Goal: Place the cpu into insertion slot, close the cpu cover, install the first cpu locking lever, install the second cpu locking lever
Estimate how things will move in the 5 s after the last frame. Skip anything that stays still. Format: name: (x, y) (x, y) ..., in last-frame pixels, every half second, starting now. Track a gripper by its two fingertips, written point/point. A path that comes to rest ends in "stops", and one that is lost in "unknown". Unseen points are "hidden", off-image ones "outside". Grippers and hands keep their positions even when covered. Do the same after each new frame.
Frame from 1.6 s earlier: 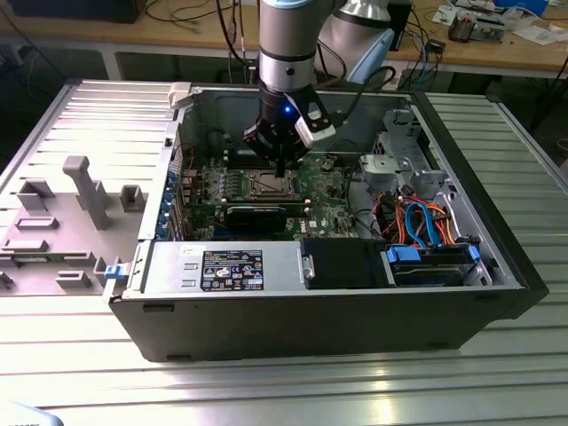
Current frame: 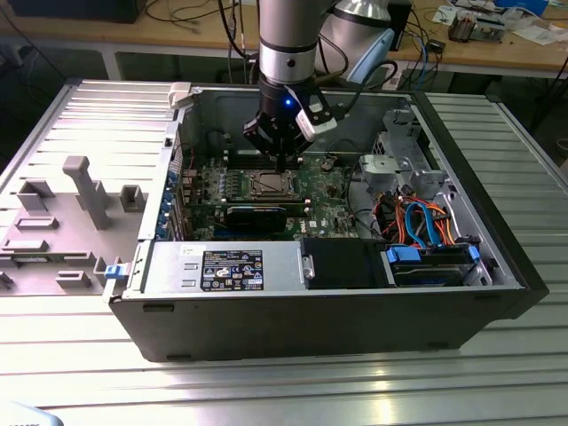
metal cpu locking lever: (270, 186) (270, 186) (270, 186) (270, 187) (269, 189) (269, 193) (268, 195) stops
gripper: (280, 171)/(280, 171) (281, 173)/(281, 173) (282, 179)/(281, 179) (282, 183)/(282, 183) (277, 187)/(277, 187) (265, 192)/(265, 192) (258, 196)/(258, 196) (251, 195)/(251, 195) stops

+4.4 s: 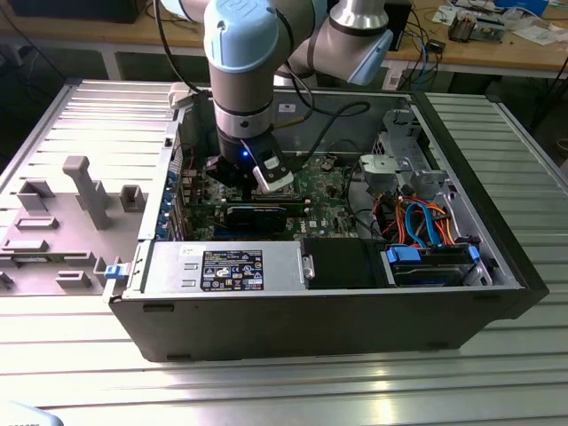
gripper: (248, 197)/(248, 197) (248, 198)/(248, 198) (248, 196)/(248, 196) (248, 194)/(247, 194) (247, 194)/(247, 194) (247, 195)/(247, 195) (246, 195)/(246, 195) (246, 195)/(246, 195) (246, 194)/(246, 194) (251, 192)/(251, 192) (259, 190)/(259, 190)

